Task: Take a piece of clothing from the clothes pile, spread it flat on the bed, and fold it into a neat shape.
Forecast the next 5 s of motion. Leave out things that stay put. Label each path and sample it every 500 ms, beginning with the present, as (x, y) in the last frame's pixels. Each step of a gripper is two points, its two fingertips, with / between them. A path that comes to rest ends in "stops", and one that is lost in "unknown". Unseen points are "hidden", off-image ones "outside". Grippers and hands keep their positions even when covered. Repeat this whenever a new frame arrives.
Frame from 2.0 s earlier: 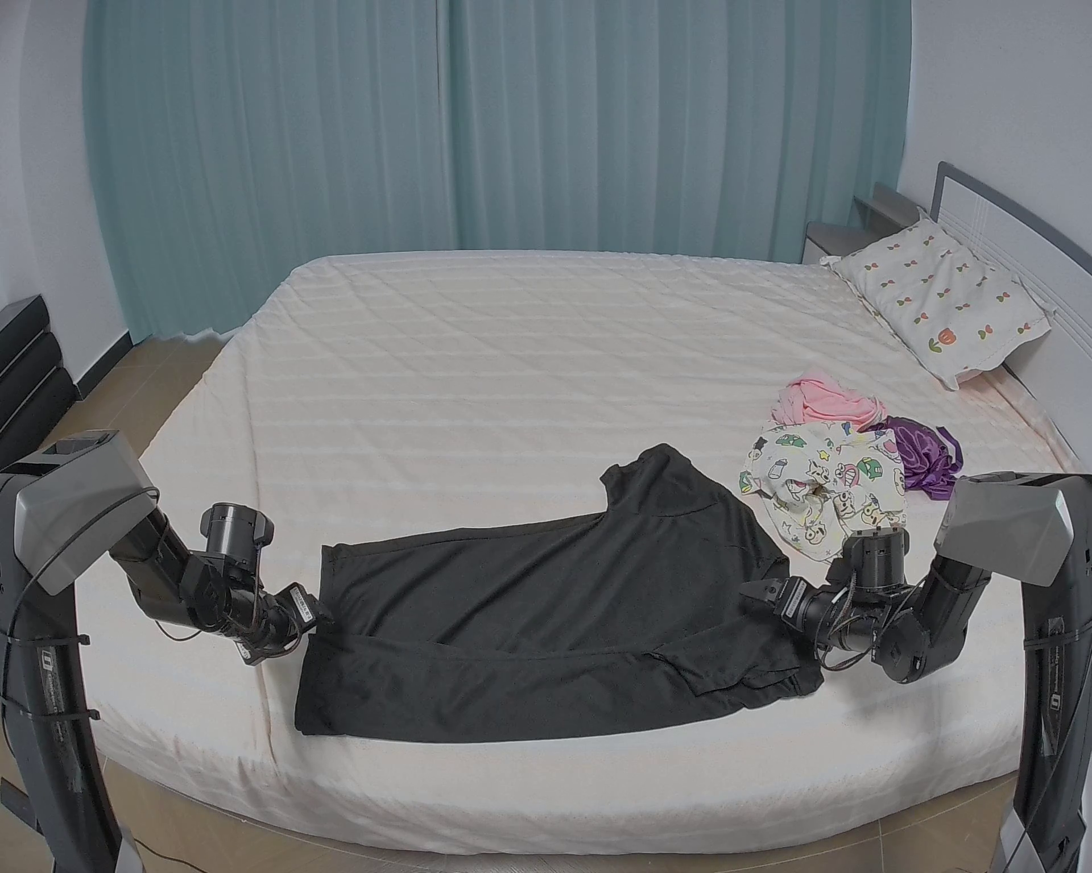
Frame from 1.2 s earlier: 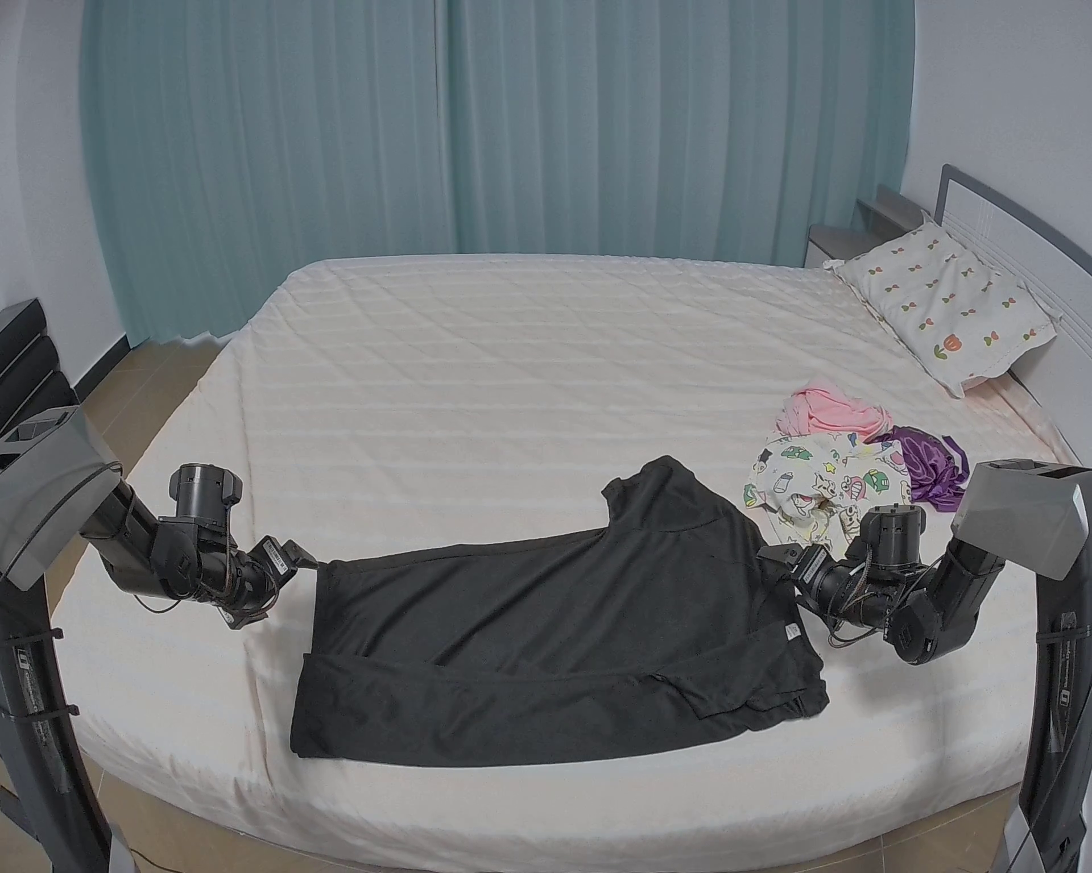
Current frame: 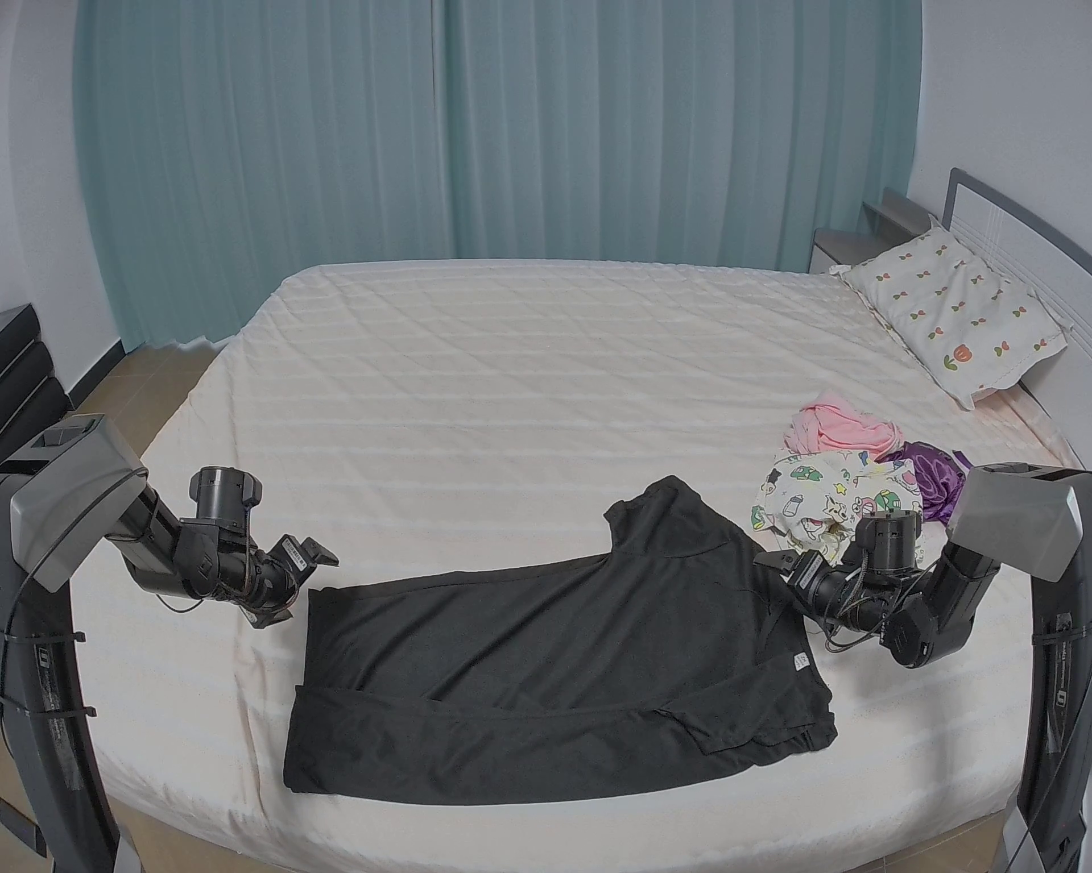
black T-shirt: (575, 670) (575, 685) (575, 699) (575, 699) (575, 699) (573, 697) (571, 696) (569, 695) stops
robot's left gripper: (290, 612)/(335, 563) (291, 616)/(336, 566) (297, 630)/(347, 587) (295, 627)/(349, 592) (320, 616)/(323, 614) (308, 593)/(310, 591) (296, 591)/(298, 588) (292, 591)/(295, 588) (283, 584)/(286, 581) (279, 573)/(282, 570) (271, 570)/(274, 567)
robot's right gripper: (759, 558)/(795, 602) (757, 560)/(793, 603) (756, 559)/(793, 602) (756, 559)/(793, 602) (749, 555)/(788, 596) (717, 529)/(769, 553) (691, 526)/(747, 541) (709, 543)/(737, 552) (740, 531)/(743, 533) (757, 526)/(760, 527) (771, 521)/(774, 523)

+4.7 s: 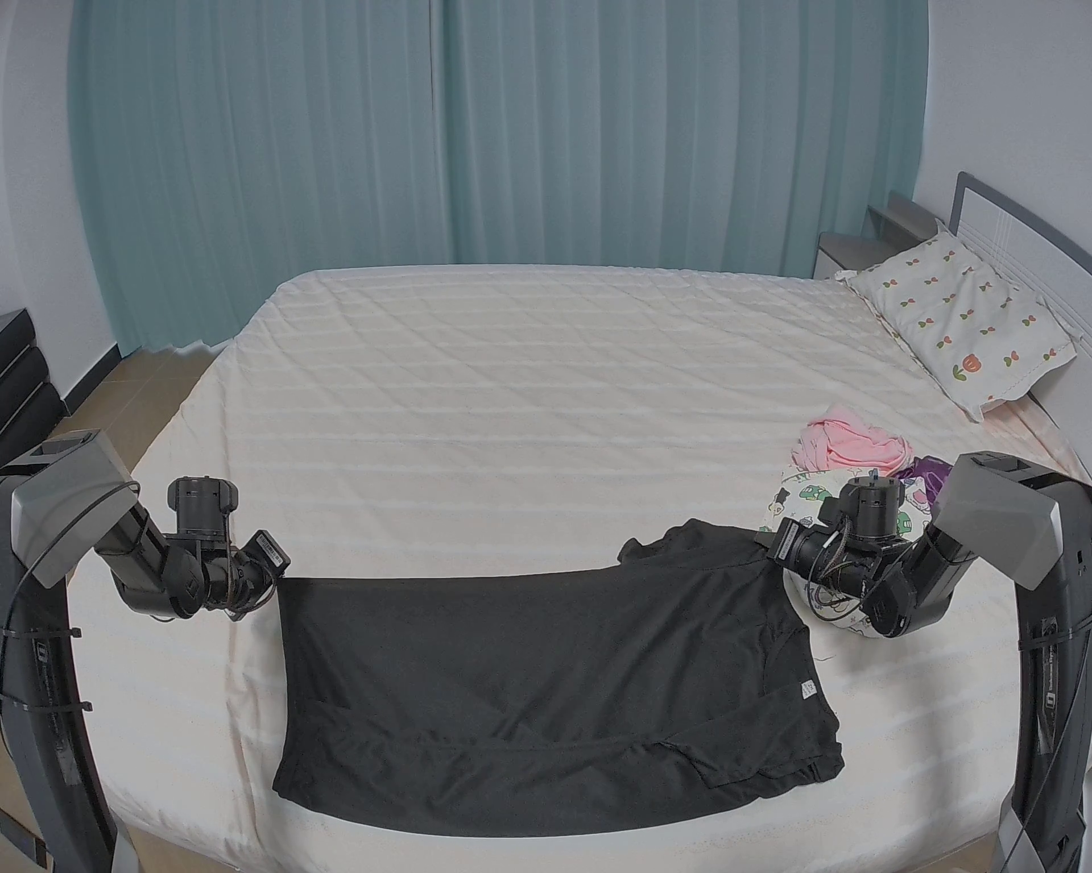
black T-shirt: (561, 689) (562, 696) (563, 706) (562, 724) (561, 731) stops
robot's left gripper: (277, 574)/(279, 572) (270, 572)/(272, 569) (270, 613)/(273, 611) (275, 679)/(279, 678) (249, 713)/(303, 702) (231, 686)/(284, 651) (271, 656)/(316, 604) (281, 667)/(328, 617) (282, 669)/(328, 619) (281, 666)/(327, 617) (284, 658)/(336, 619)
robot's right gripper: (762, 535)/(765, 536) (772, 518)/(775, 519) (774, 560)/(777, 561) (785, 641)/(788, 641) (766, 662)/(808, 666) (756, 613)/(802, 624) (729, 640)/(778, 645) (762, 662)/(765, 663) (779, 683)/(782, 683) (765, 670)/(813, 672) (779, 648)/(823, 658)

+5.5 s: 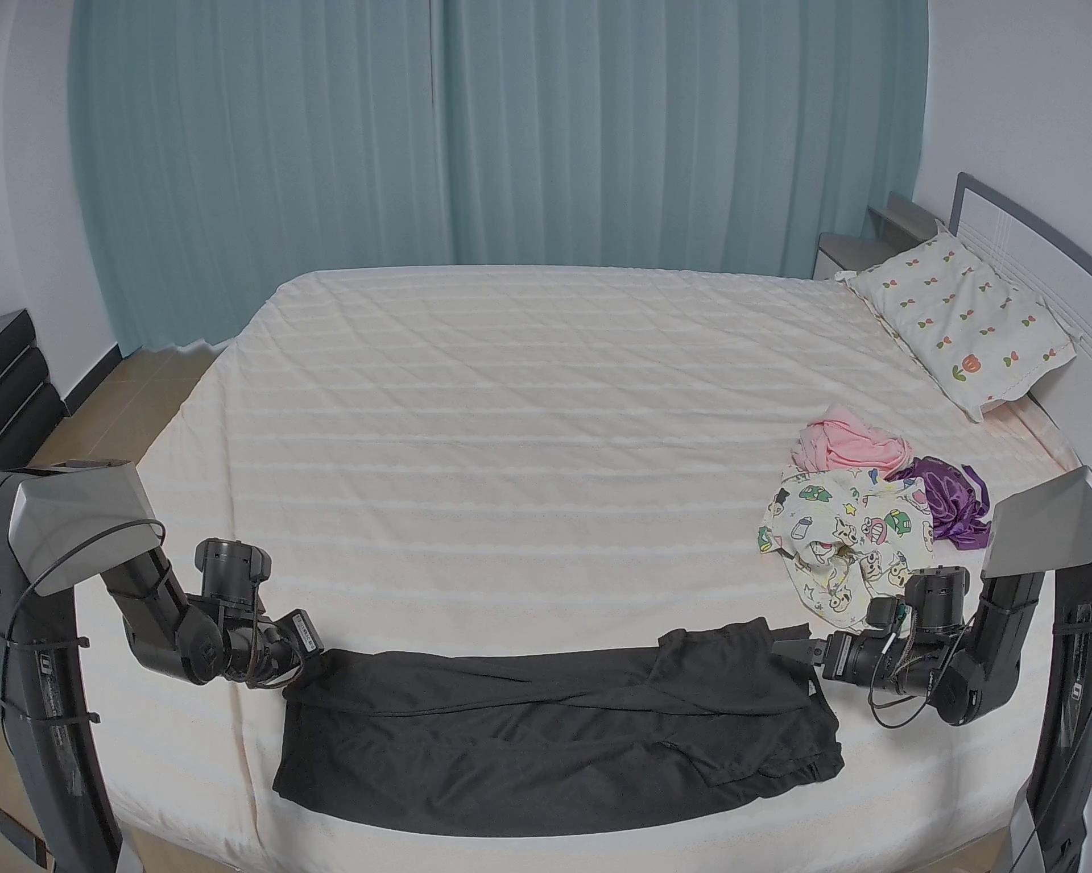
black T-shirt: (561, 733) (559, 730) (558, 730) (556, 728) (556, 723) (555, 711) (556, 713) (555, 681) (554, 655) (553, 645) (552, 645)
robot's left gripper: (309, 651)/(312, 649) (282, 637)/(284, 635) (274, 637)/(277, 634) (272, 634)/(274, 632) (272, 632)/(274, 630) (274, 626)/(276, 623) (258, 645)/(296, 609) (252, 660)/(296, 616) (273, 673)/(322, 631) (274, 693)/(328, 656) (288, 700)/(291, 699)
robot's right gripper: (776, 645)/(819, 656) (771, 622)/(811, 644) (757, 620)/(798, 643) (778, 624)/(786, 629) (786, 605)/(789, 607) (791, 595)/(793, 597) (775, 585)/(809, 611) (787, 590)/(825, 624) (780, 594)/(820, 628) stops

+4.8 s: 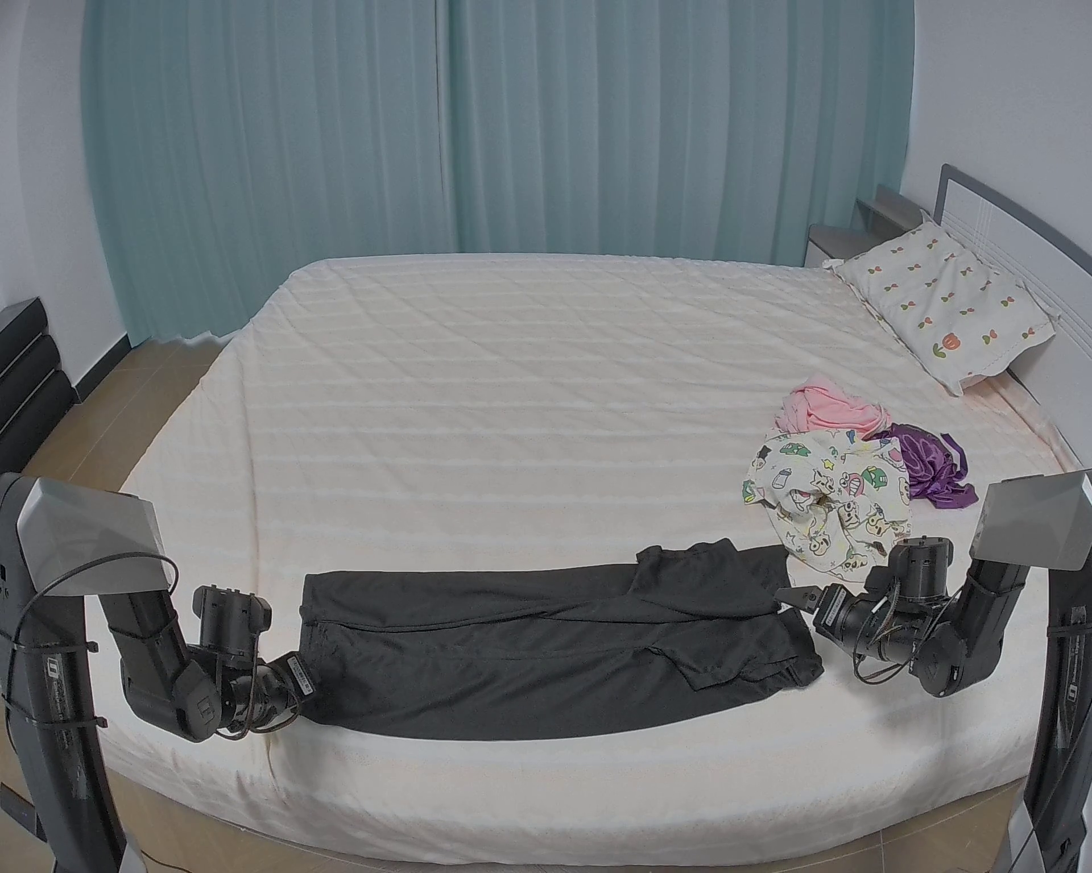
robot's left gripper: (283, 694)/(317, 677) (283, 715)/(286, 713) (250, 702)/(310, 673) (270, 648)/(329, 615) (297, 659)/(356, 629) (323, 655)/(326, 653) (319, 657)/(323, 655) (310, 655)/(313, 653) (305, 655)/(308, 653) (277, 671)/(331, 636) (274, 633)/(323, 585)
robot's right gripper: (779, 593)/(818, 626) (778, 594)/(818, 627) (779, 593)/(818, 626) (777, 593)/(817, 626) (776, 594)/(816, 627) (773, 594)/(814, 625) (739, 605)/(786, 625) (762, 626)/(765, 627) (767, 623)/(769, 624) (744, 613)/(791, 633) (760, 585)/(802, 615)

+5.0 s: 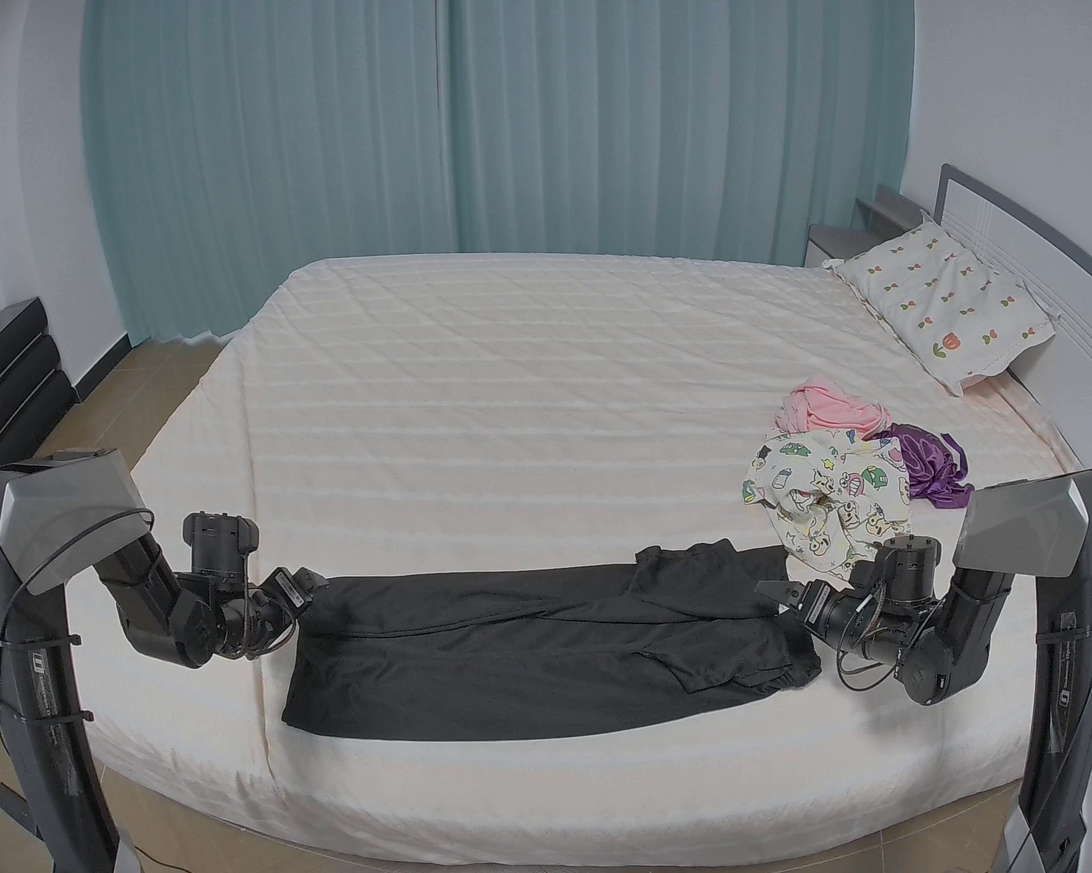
robot's left gripper: (274, 633)/(323, 585) (299, 626)/(326, 604) (309, 617)/(312, 614) (307, 614)/(310, 611) (291, 588)/(293, 585) (288, 547)/(291, 543) (285, 540)/(287, 537) (287, 611)/(290, 609) (268, 653)/(316, 623) (267, 651)/(312, 602) (274, 643)/(315, 589)
robot's right gripper: (760, 585)/(802, 615) (756, 579)/(797, 611) (738, 576)/(784, 608) (756, 579)/(759, 581) (765, 565)/(767, 568) (767, 528)/(770, 531) (769, 525)/(772, 528) (766, 590)/(769, 591) (741, 599)/(788, 616) (743, 560)/(793, 582) (709, 571)/(760, 591)

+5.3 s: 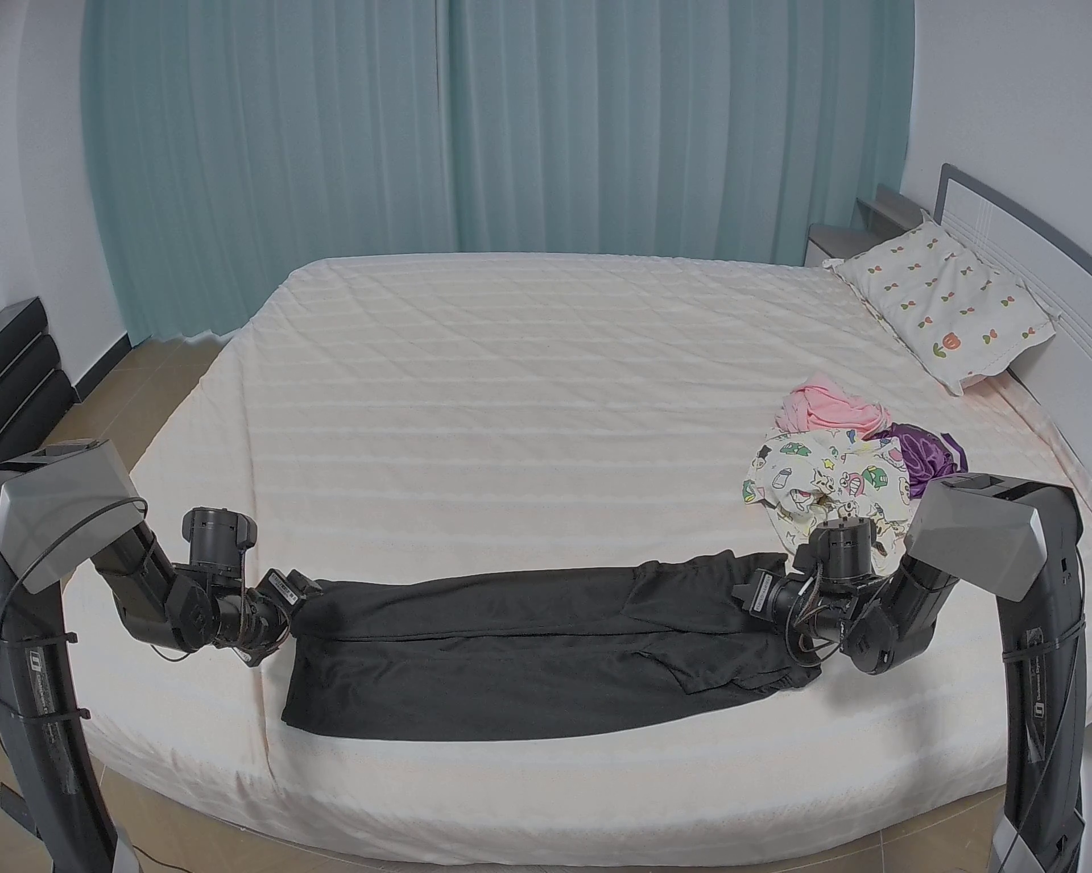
robot's left gripper: (275, 645)/(316, 591) (275, 643)/(316, 589) (280, 605)/(325, 557) (296, 595)/(322, 573) (296, 581)/(299, 579) (292, 584)/(295, 581) (292, 584)/(295, 582) (292, 585)/(295, 582) (271, 606)/(312, 557) (262, 630)/(303, 577) (283, 685)/(330, 636)
robot's right gripper: (735, 588)/(744, 591) (747, 603)/(755, 606) (730, 588)/(779, 611) (738, 576)/(786, 601) (751, 547)/(798, 575) (745, 545)/(792, 573) (767, 549)/(769, 551) (772, 545)/(775, 547) (759, 528)/(800, 566) (778, 567)/(820, 608) (781, 591)/(821, 633)

